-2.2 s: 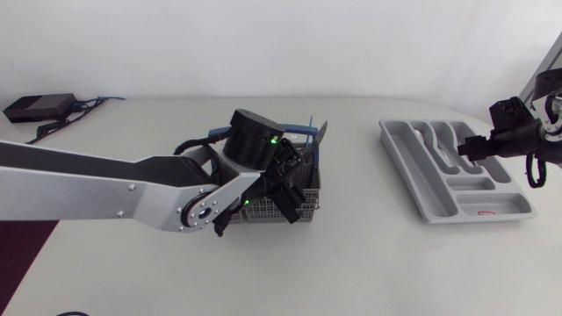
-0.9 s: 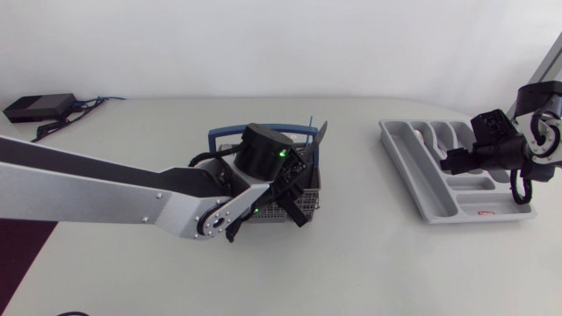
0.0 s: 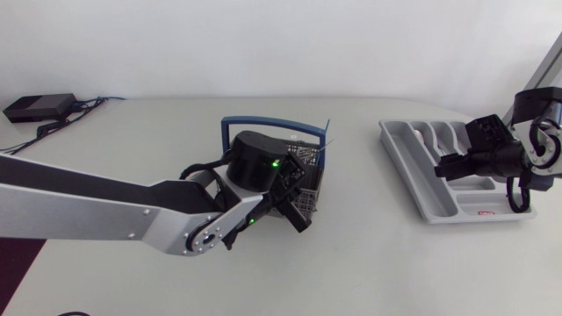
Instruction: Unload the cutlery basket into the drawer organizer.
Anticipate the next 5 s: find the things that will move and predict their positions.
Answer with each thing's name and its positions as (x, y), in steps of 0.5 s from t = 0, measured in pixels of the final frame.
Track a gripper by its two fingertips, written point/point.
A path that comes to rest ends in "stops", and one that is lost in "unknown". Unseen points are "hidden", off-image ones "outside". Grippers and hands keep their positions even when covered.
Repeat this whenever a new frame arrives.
metal table knife: (303, 159) (292, 123) (289, 141) (297, 155) (303, 162) (304, 164) (306, 167) (340, 161) (422, 143) (482, 130) (497, 127)
robot's left gripper: (299, 173)/(299, 174) (296, 124)/(297, 125) (293, 161)/(294, 162) (307, 181)/(308, 182) (315, 191)/(316, 192) (317, 194)/(317, 195) (317, 194)/(318, 196) (299, 162)/(316, 193) (270, 146)/(291, 178) (268, 149)/(291, 183) (271, 156)/(295, 193)
robot's right gripper: (437, 167)/(460, 162) (415, 162)/(437, 152) (361, 196)/(375, 177) (327, 247)/(332, 221) (304, 257)/(308, 230) (287, 247)/(290, 232) (286, 241)/(287, 240) (310, 235)/(310, 233) (400, 197)/(400, 196) (467, 171)/(468, 170) (495, 158)/(496, 157)

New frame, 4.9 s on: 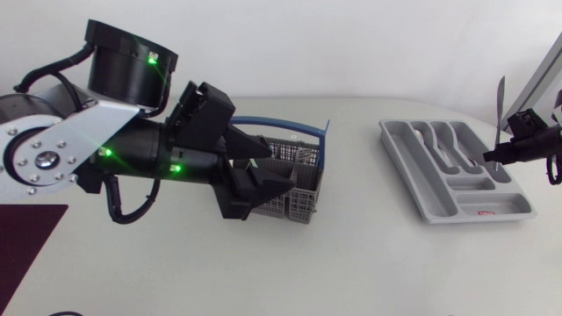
metal table knife: (499, 125) (490, 137) (482, 150) (477, 154) stops
robot's left gripper: (272, 154)/(296, 190) (266, 154)/(290, 192) (242, 144)/(267, 181) (230, 141)/(256, 178) (218, 137)/(246, 173) (269, 148)/(293, 186) (287, 145)/(308, 173) (292, 137)/(307, 155) (297, 141)/(303, 147) (290, 141)/(291, 141) (285, 128)/(286, 128)
robot's right gripper: (490, 160)/(491, 159) (485, 169)/(486, 169) (484, 171)/(487, 170) (481, 164)/(500, 162) (443, 172)/(467, 165) (413, 192)/(437, 182) (413, 196)/(436, 186) (418, 197)/(441, 188) stops

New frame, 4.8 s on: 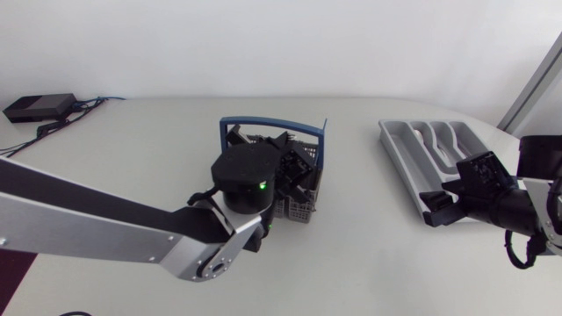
metal fork: (268, 160) (270, 146) (276, 137) (290, 147) (299, 154) (299, 157) (300, 163) (301, 165) (350, 163) (428, 150) (458, 138)
robot's left gripper: (288, 132)/(289, 132) (276, 117)/(277, 118) (272, 93)/(273, 93) (289, 105)/(289, 105) (296, 127)/(296, 127) (295, 125)/(295, 125) (295, 126)/(295, 126) (289, 117)/(301, 125) (268, 91)/(300, 109) (230, 75)/(263, 93) (223, 109)/(251, 129)
robot's right gripper: (418, 197)/(441, 188) (414, 198)/(437, 188) (398, 200)/(420, 186) (357, 210)/(376, 188) (310, 178)/(331, 159) (289, 168)/(306, 154) (289, 160)/(292, 157) (290, 165)/(291, 164) (324, 181)/(324, 181) (421, 149)/(421, 149) (459, 127)/(460, 127)

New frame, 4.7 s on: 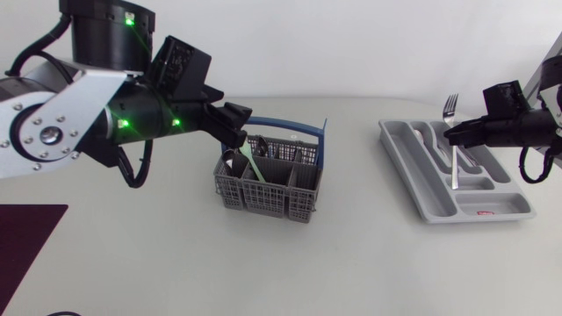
metal fork: (453, 141) (462, 136) (471, 130) (464, 137) (452, 145) (445, 151) stops
blue chopstick: (273, 162) (273, 162) (273, 162) (273, 162) (273, 162) (273, 162) (273, 162) hidden hidden (270, 149) (263, 146)
robot's left gripper: (223, 94)/(253, 113) (222, 118)/(250, 139) (227, 127)/(254, 149) (232, 132)/(258, 155) (223, 130)/(250, 153) (227, 133)/(252, 158) (251, 134)/(271, 161) (265, 141)/(279, 161) (272, 141)/(279, 150) (275, 141)/(275, 142) (266, 115)/(266, 115)
robot's right gripper: (444, 136)/(444, 136) (462, 127)/(462, 127) (464, 126)/(464, 126) (455, 141)/(455, 141) (448, 143)/(456, 143) (447, 131)/(466, 128) (415, 167)/(435, 159) (392, 187)/(412, 175) (390, 191)/(409, 179) stops

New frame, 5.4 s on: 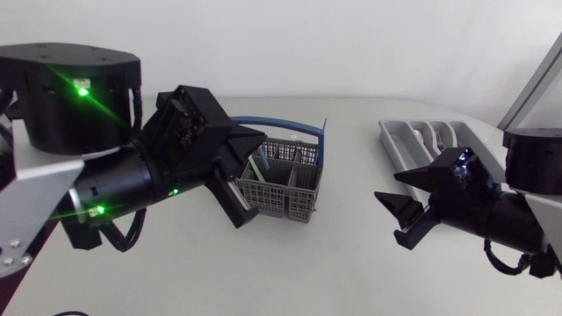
blue chopstick: (256, 144) (292, 165) (299, 175) (296, 176) (296, 179) (350, 167) (404, 155) (425, 150) (420, 155) (412, 172) (411, 176)
robot's left gripper: (266, 136)/(266, 137) (292, 137)/(292, 138) (294, 138)/(295, 138) (291, 139)/(291, 139) (291, 137)/(291, 137) (267, 76)/(293, 85) (233, 67)/(266, 75) (221, 104)/(253, 124) (215, 113)/(246, 136) (219, 118)/(251, 146) (228, 128)/(258, 159)
robot's right gripper: (373, 197)/(394, 179) (327, 216)/(342, 191) (303, 213)/(314, 195) (291, 198)/(297, 189) (292, 194)/(292, 193) (307, 210)/(308, 209) (388, 180)/(389, 180) (427, 159)/(428, 159) (417, 165)/(418, 164) (411, 168)/(423, 167) (362, 140)/(378, 135)

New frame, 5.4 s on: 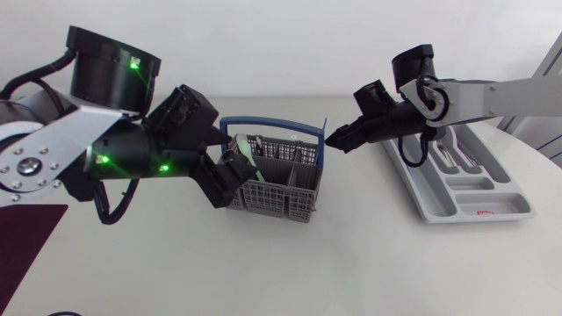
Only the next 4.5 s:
blue chopstick: (318, 149) (317, 147) (316, 147) (336, 117) (376, 118) (424, 148) (439, 165) (430, 176) (417, 182) (417, 182)
robot's left gripper: (231, 139)/(259, 173) (233, 148)/(260, 184) (233, 150)/(259, 186) (234, 150)/(260, 187) (223, 143)/(251, 179) (202, 142)/(231, 176) (192, 137)/(223, 169) (190, 132)/(221, 160) (210, 150)/(237, 167) (224, 146)/(248, 152)
robot's right gripper: (325, 144)/(339, 137) (316, 137)/(324, 133) (316, 134)/(316, 134) (330, 103)/(331, 103) (393, 90)/(393, 90) (441, 134)/(441, 134) (434, 153)/(434, 153) (422, 161)/(423, 161) (417, 156)/(437, 153) (405, 155)/(431, 148)

